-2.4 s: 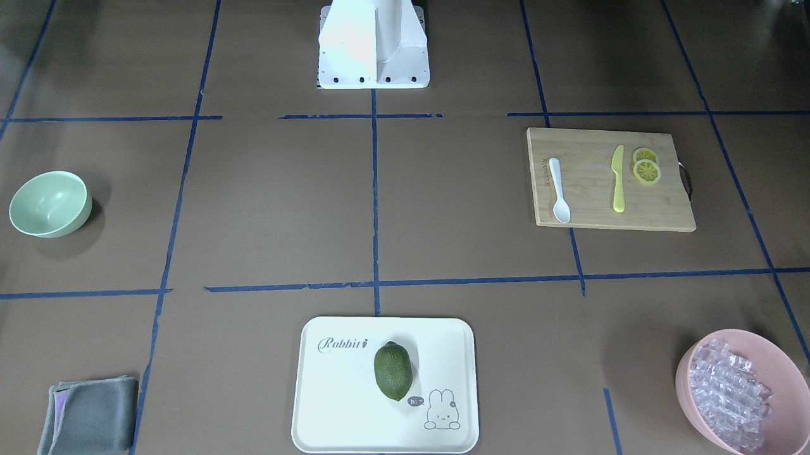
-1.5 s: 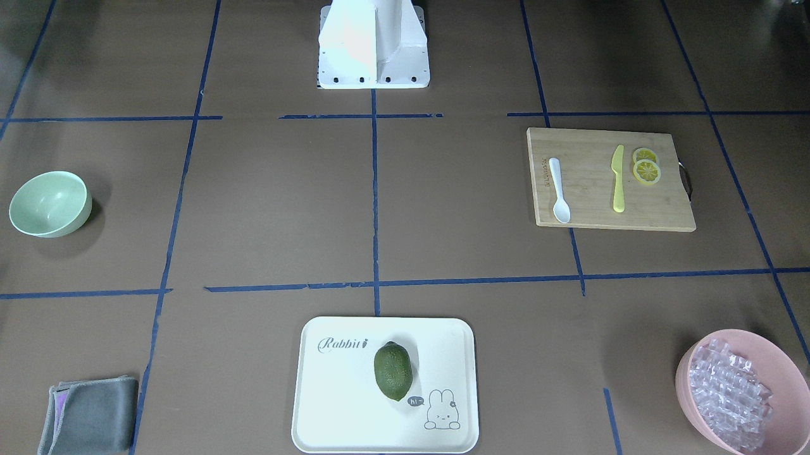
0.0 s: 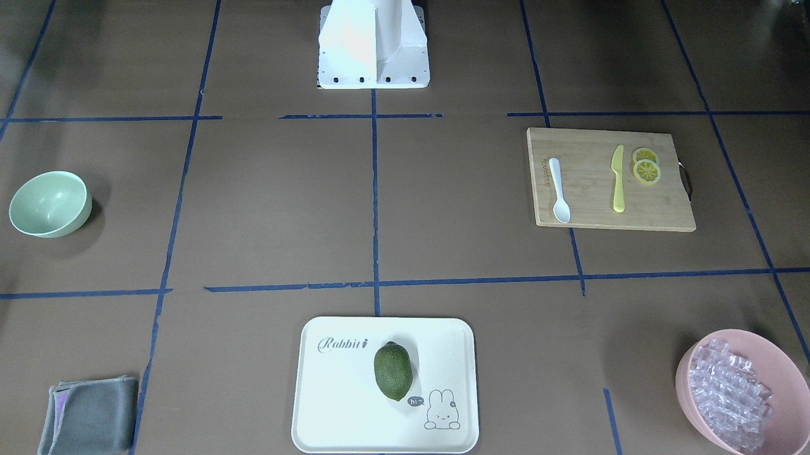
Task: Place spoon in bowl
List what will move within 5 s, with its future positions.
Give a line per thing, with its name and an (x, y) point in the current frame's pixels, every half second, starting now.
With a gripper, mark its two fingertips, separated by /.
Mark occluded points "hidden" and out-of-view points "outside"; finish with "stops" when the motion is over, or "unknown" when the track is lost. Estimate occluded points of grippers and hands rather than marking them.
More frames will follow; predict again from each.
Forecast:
mint green bowl: (51, 205) (51, 205) (51, 205) (58, 202) (68, 198) (103, 193) (216, 187) (329, 180) (375, 183) stops
robot's right gripper: outside outside (24, 195)/outside (42, 202)/outside (33, 205)/(24, 206) (63, 196)/(61, 196) (194, 200)/(192, 200) (318, 180)/(316, 180) (349, 185)/(347, 184) (352, 185)/(349, 185) (358, 185)/(337, 184)

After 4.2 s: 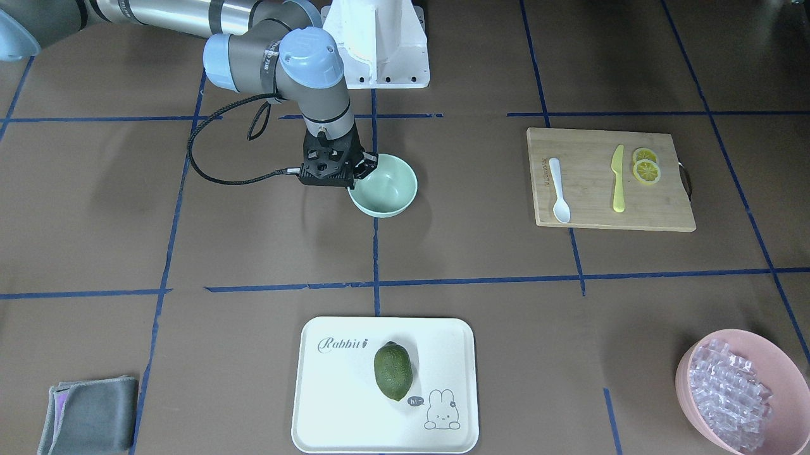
robot's left gripper: outside outside outside outside (745, 137)/(698, 132) (623, 151)/(580, 150) (593, 179)/(553, 180) (581, 182)/(543, 182) (572, 179)/(536, 179) stops
robot's right gripper: (352, 186)/(350, 185) (352, 186)/(347, 185) (362, 182)/(330, 181) (345, 176)/(297, 176) (265, 169)/(209, 172) (123, 181)/(60, 191) outside outside stops

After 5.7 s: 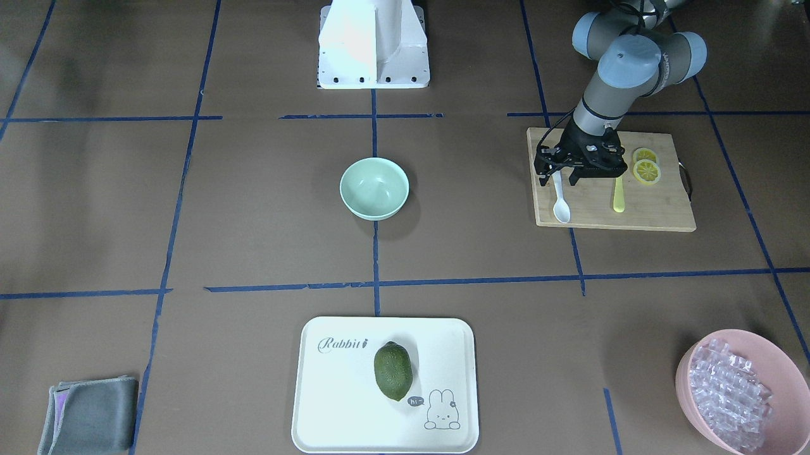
white plastic spoon: (558, 192) (559, 192) (560, 192) (532, 185) (472, 170) (412, 154) (375, 150) (373, 161) (371, 172) stops
robot's left gripper: (570, 184)/(542, 184) (566, 184)/(544, 185) (559, 185)/(551, 185) (561, 182)/(553, 182) (512, 160)/(503, 161) (412, 125)/(403, 126) (366, 141)/(357, 142) (369, 155)/(361, 156) (371, 154)/(363, 155) (380, 150)/(353, 155) (403, 148)/(360, 155)

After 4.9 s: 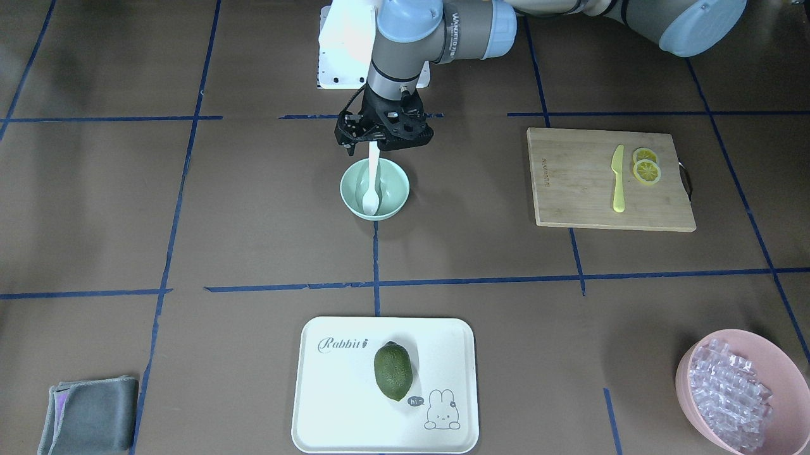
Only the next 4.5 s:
robot's left gripper: (394, 147)/(351, 153) (500, 165)/(453, 165) (649, 187)/(599, 181) (802, 184)/(749, 177) outside outside outside stops

